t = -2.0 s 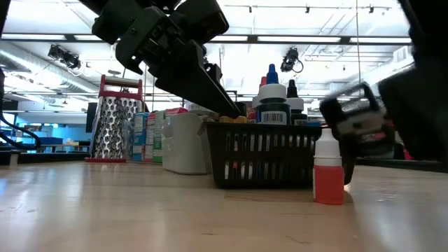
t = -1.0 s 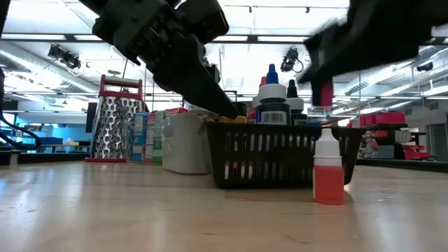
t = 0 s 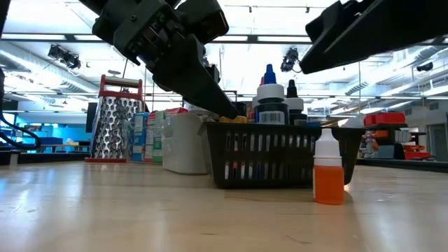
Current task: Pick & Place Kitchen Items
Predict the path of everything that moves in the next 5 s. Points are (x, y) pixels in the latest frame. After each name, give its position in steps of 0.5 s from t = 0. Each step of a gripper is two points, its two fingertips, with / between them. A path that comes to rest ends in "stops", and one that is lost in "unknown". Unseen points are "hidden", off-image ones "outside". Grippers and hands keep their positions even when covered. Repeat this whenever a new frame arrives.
orange dropper bottle: (328, 168) (328, 168) (328, 168) (328, 168) (329, 168) (329, 158) (319, 92) (315, 117) (312, 129) stops
robot's left gripper: (236, 116)/(231, 110) (236, 116)/(231, 110) (236, 116)/(231, 110) (236, 117)/(231, 110) (235, 117)/(231, 111) (235, 117)/(231, 111) (235, 117)/(230, 111) (231, 113)/(224, 106) (139, 46)/(102, 20) (17, 52)/outside (11, 120)/outside
robot's right gripper: (329, 60)/(304, 69) (378, 120)/(341, 127) (348, 113)/(315, 119) (339, 124)/(309, 128) (335, 152)/(303, 151) (325, 154)/(314, 153) (316, 61)/(310, 64) (312, 101)/(303, 101) (308, 97)/(295, 97) stops

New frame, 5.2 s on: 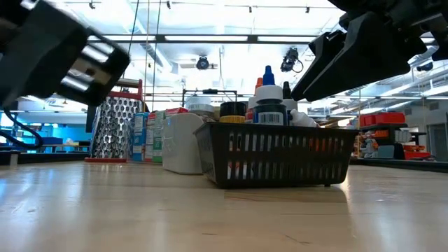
black dropper bottle with white cap: hidden hidden (95, 136) (231, 77) hidden hidden hidden hidden hidden hidden hidden
robot's left gripper: outside outside (154, 113)/(141, 111) (250, 68)/(249, 66) (238, 107)/(235, 103) (194, 47)/(188, 35) (121, 14)/outside outside outside outside outside
robot's right gripper: (308, 97)/(295, 97) (305, 91)/(292, 92) (304, 89)/(291, 91) (291, 66)/(280, 71) (270, 16)/(259, 26) (266, 12)/(254, 19) (254, 29)/(244, 25) (244, 37)/(233, 31) (239, 36)/(228, 32) stops

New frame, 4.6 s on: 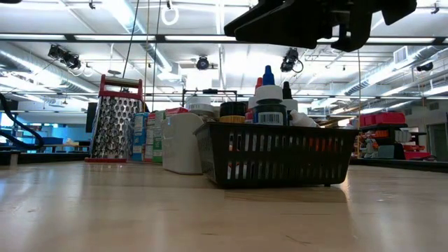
sprinkles jar with pink lid: hidden hidden hidden hidden hidden hidden (127, 90) (204, 77) (193, 118) (202, 139) (202, 139)
robot's left gripper: outside outside outside outside outside outside (152, 86)/(155, 72) (210, 74)/(211, 69) (198, 114)/(197, 114) (220, 106)/(220, 106) (220, 35)/(223, 23)
robot's right gripper: (239, 36)/(228, 32) (239, 35)/(228, 32) (239, 35)/(228, 32) (239, 35)/(228, 32) (239, 35)/(228, 32) (276, 44)/(268, 40) (288, 41)/(280, 39) (290, 39)/(281, 40) (294, 34)/(284, 39) (295, 32)/(285, 39) (274, 1)/(266, 9)

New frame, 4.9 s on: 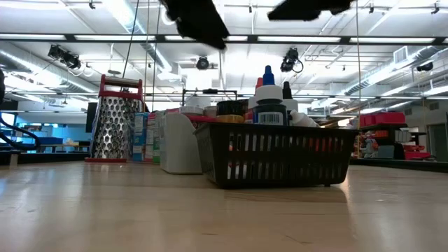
robot's left gripper: (227, 56)/(230, 47) outside (133, 10)/outside (127, 32)/(123, 21) (117, 37)/(108, 25) (119, 46)/(111, 35) stops
robot's right gripper: (279, 13)/(270, 19) outside outside outside outside (394, 1)/(373, 17) (370, 42)/(361, 51) (376, 58)/(364, 67) (381, 54)/(366, 63) stops

